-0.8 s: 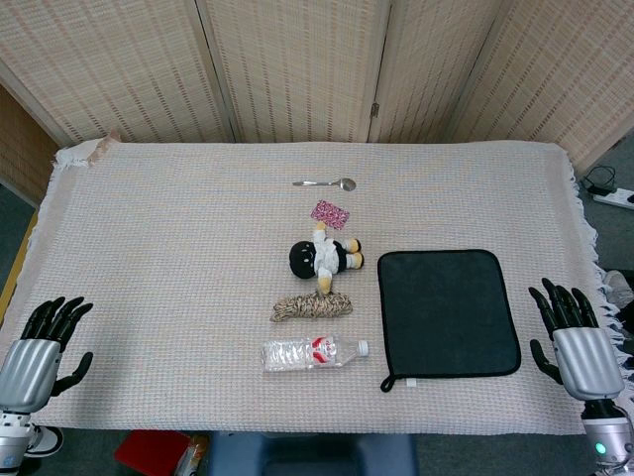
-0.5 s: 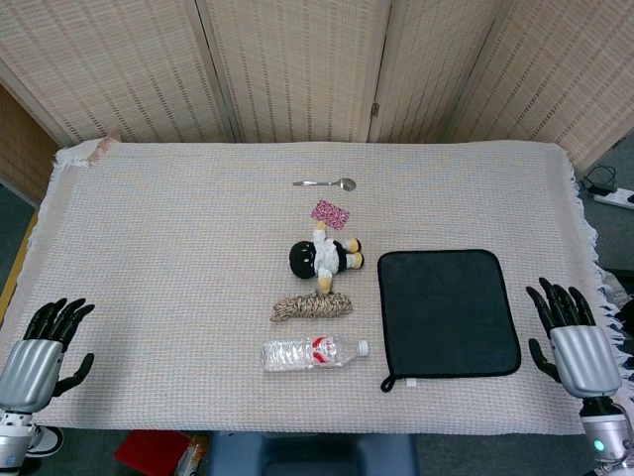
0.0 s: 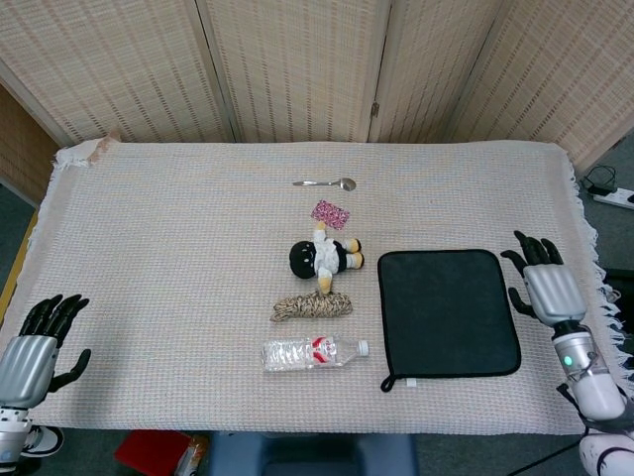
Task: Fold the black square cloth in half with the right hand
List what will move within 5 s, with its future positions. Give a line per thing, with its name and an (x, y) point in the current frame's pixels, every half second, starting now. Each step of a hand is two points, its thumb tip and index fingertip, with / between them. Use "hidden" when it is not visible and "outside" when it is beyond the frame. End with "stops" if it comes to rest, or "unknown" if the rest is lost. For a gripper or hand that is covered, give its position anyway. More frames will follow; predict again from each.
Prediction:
black and yellow square cloth: (447, 315) (447, 315) (447, 315) (447, 316) (447, 316) (447, 321) (450, 331) (452, 340) stops
left robot hand: (87, 350)/(88, 300) (75, 347)/(72, 296) (72, 346)/(68, 295) (72, 345)/(69, 295) (75, 345)/(73, 294) (78, 347)/(76, 294) stops
right robot hand: (511, 289)/(502, 254) (470, 250)/(454, 238) (439, 248)/(429, 245) (440, 253)/(433, 253) (444, 254)/(438, 255) (438, 272)/(433, 276) (440, 303)/(437, 304) (441, 331)/(439, 328) (441, 346)/(439, 342) (445, 353)/(434, 335) (456, 338)/(442, 315)

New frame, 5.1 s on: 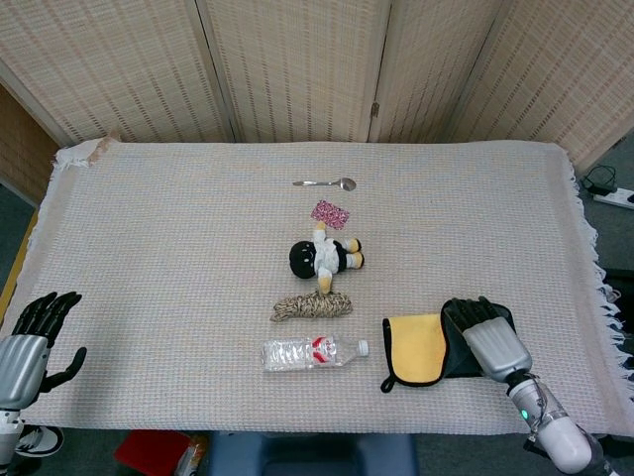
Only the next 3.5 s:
right robot hand: (459, 334)/(446, 311) (445, 307)/(429, 288) (449, 308)/(445, 304) (459, 313)/(455, 309) (480, 333)/(477, 328) (500, 353)/(497, 348) (511, 361)/(503, 348) (514, 362)/(497, 336)

